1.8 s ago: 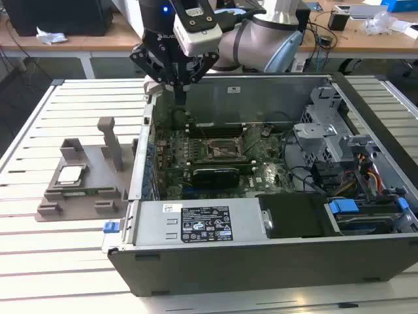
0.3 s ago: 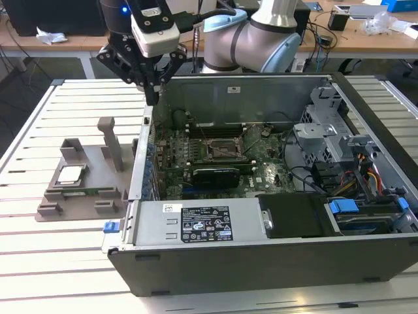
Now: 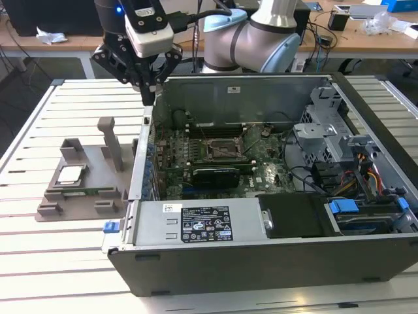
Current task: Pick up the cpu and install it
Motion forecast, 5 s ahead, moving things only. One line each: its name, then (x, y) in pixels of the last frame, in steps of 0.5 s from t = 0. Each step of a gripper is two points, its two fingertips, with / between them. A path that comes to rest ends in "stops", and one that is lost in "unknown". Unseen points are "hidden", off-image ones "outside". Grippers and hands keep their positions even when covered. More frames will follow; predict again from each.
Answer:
gripper: (146, 103)/(146, 103) (143, 103)/(142, 103) (141, 103)/(140, 103) (137, 103)/(136, 103) (128, 103)/(128, 103) (121, 103)/(121, 103) (109, 104)/(109, 103) (97, 104)/(97, 104) (78, 105)/(78, 105) (57, 106)/(56, 106) (36, 107)/(36, 107)

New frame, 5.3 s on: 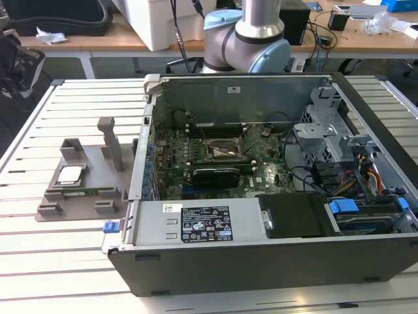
gripper: (27, 107)/(26, 107) (20, 108)/(19, 108) (19, 108)/(19, 108) (19, 108)/(18, 108) (19, 108)/(17, 108) (26, 108)/(8, 108) (33, 106)/outside (33, 108)/outside (36, 113)/(1, 114) (42, 119)/(8, 121) (47, 127)/(14, 128)

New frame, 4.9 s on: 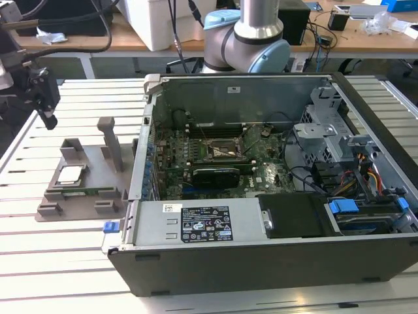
gripper: (47, 126)/(13, 127) (50, 131)/(17, 132) (53, 135)/(21, 136) (55, 138)/(23, 140) (56, 142)/(25, 143) (58, 144)/(27, 145) (61, 149)/(30, 150) (62, 152)/(32, 153) (64, 155)/(35, 156) (67, 159)/(38, 160) (69, 162)/(40, 163)

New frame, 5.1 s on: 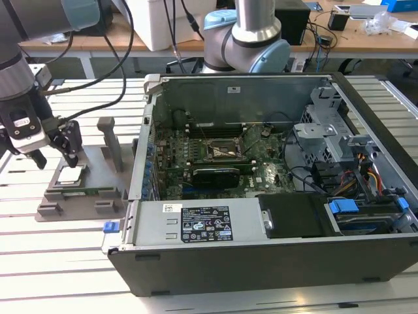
gripper: (70, 164)/(41, 165) (72, 167)/(44, 168) (75, 169)/(48, 170) (79, 169)/(53, 170) (79, 171)/(53, 172) (80, 173)/(54, 175) (81, 175)/(55, 176) (80, 175)/(55, 176) (78, 175)/(58, 177) stops

